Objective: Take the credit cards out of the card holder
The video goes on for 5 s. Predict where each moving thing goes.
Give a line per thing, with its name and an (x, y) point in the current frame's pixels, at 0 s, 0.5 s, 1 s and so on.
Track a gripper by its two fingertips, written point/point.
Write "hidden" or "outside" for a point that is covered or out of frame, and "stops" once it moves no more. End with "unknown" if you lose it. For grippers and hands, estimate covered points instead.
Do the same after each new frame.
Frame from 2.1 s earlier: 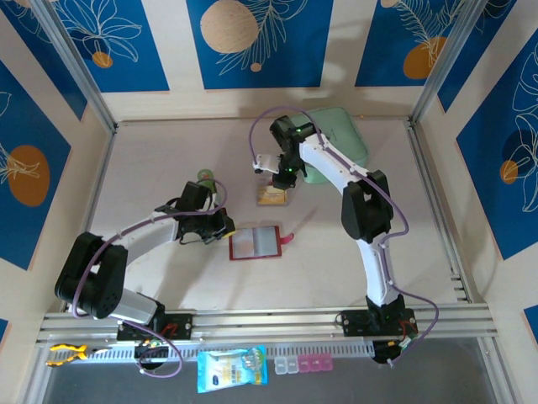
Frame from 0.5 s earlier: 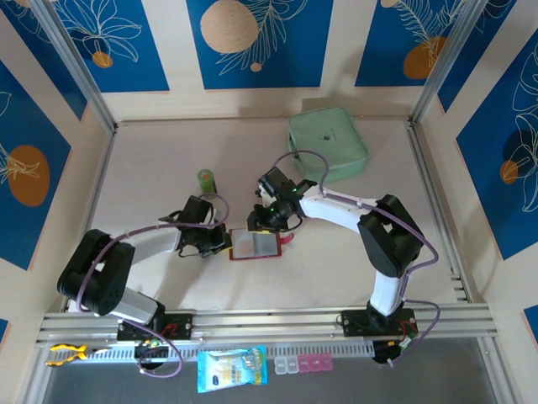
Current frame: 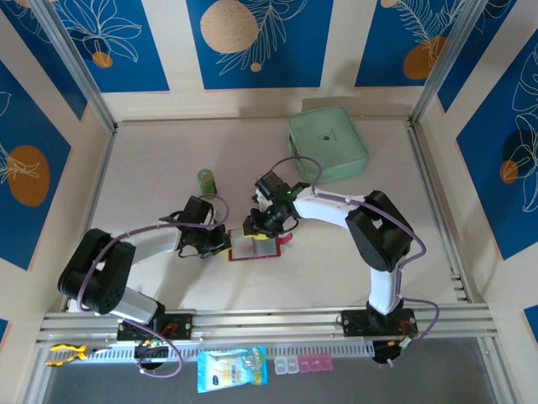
robot's left gripper: (230, 247)/(230, 247) (230, 248)/(230, 248) (230, 248)/(230, 248) (230, 248)/(230, 248) (229, 244)/(229, 244) (236, 240)/(240, 238) (239, 241)/(243, 238) (241, 239)/(246, 236) (252, 234)/(259, 230) (264, 236)/(273, 232) (264, 235)/(273, 231)
robot's right gripper: (247, 235)/(255, 237) (240, 239)/(249, 240) (243, 241)/(251, 242) (248, 240)/(256, 242) (250, 240)/(258, 243) (251, 240)/(257, 242) (251, 240)/(257, 242) (251, 233)/(258, 236) (264, 220)/(271, 223) (282, 217)/(290, 220) (281, 222)/(288, 225)

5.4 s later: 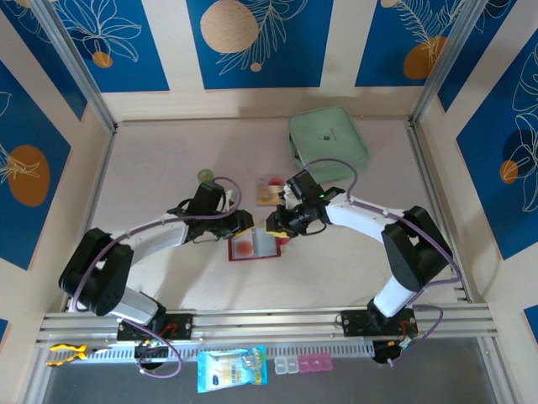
robot's left gripper: (248, 228)/(254, 225) (237, 238)/(239, 237) (235, 244)/(236, 243) stops
robot's right gripper: (268, 231)/(274, 233) (258, 239)/(262, 240) (256, 242)/(258, 243) (257, 244)/(260, 245) (255, 241)/(259, 242) (251, 235)/(256, 237) (248, 236)/(254, 238) (249, 239)/(254, 240) (249, 241)/(255, 242) (249, 242)/(253, 243) (246, 243)/(251, 245)

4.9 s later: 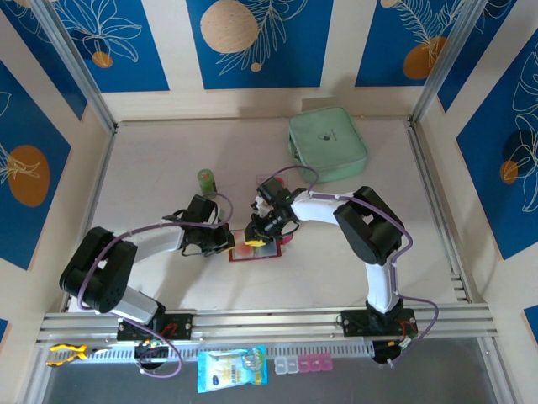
red and white credit card: (245, 243) (246, 243) (247, 243) (248, 243) (249, 243) (250, 243) (248, 243) (248, 243) (249, 242) (257, 241) (263, 240)
robot's right gripper: (247, 243)/(251, 244) (249, 243)/(254, 244) (251, 243)/(256, 244) (252, 241)/(257, 241) (252, 239)/(258, 240) (256, 241)/(263, 243) (255, 241)/(260, 243) (254, 242)/(258, 243) (255, 241)/(256, 242) (265, 239)/(266, 239) (267, 239)/(267, 239)

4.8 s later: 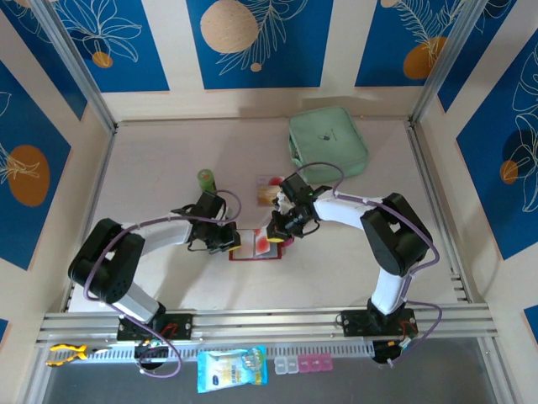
red and white credit card: (262, 241) (264, 239) (266, 237) (277, 217) (281, 194) (278, 185) (273, 178) stops
robot's right gripper: (269, 239)/(270, 239) (265, 240)/(265, 240) (271, 236)/(272, 236) (283, 216)/(283, 216) (289, 196)/(289, 196) (281, 173)/(281, 173) (280, 176)/(280, 175) (281, 176)/(282, 172) (279, 175)/(282, 172) (270, 201)/(271, 201) (261, 230)/(261, 230)

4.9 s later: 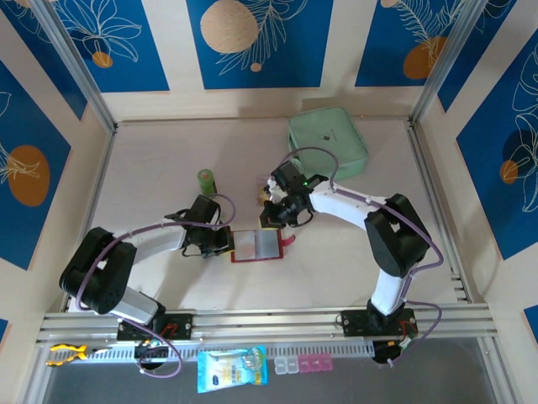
robot's left gripper: (232, 249)/(232, 249) (232, 249)/(232, 249) (232, 249)/(232, 249) (232, 249)/(232, 249) (231, 249)/(232, 249) (231, 249)/(232, 249) (233, 244)/(234, 243) (242, 240)/(246, 237) (243, 244)/(248, 241) (247, 243)/(250, 242) (249, 240)/(254, 237)
robot's right gripper: (263, 227)/(263, 227) (255, 239)/(256, 239) (245, 241)/(249, 241) (244, 244)/(248, 245) (246, 245)/(252, 246) (251, 243)/(256, 245) (254, 243)/(259, 245) (255, 242)/(259, 244) (255, 242)/(259, 244) (255, 241)/(259, 243) (261, 224)/(266, 227)

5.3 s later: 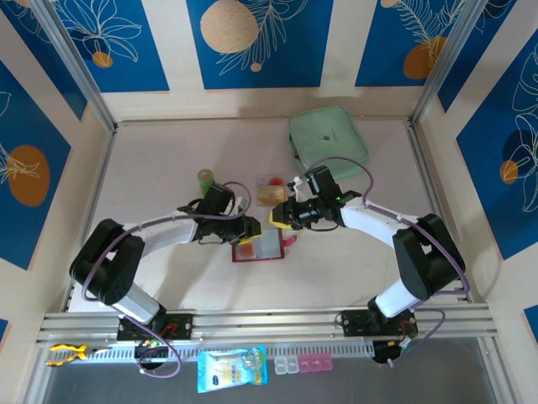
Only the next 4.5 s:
robot's left gripper: (254, 238)/(262, 234) (268, 238)/(277, 234) (270, 242)/(280, 238) (270, 233)/(279, 229) (245, 231)/(253, 227) (238, 241)/(239, 240) (236, 247)/(237, 247) stops
robot's right gripper: (271, 220)/(276, 222) (284, 216)/(290, 219) (286, 220)/(293, 224) (281, 227)/(287, 230) (264, 233)/(270, 235) (255, 239)/(261, 241) stops

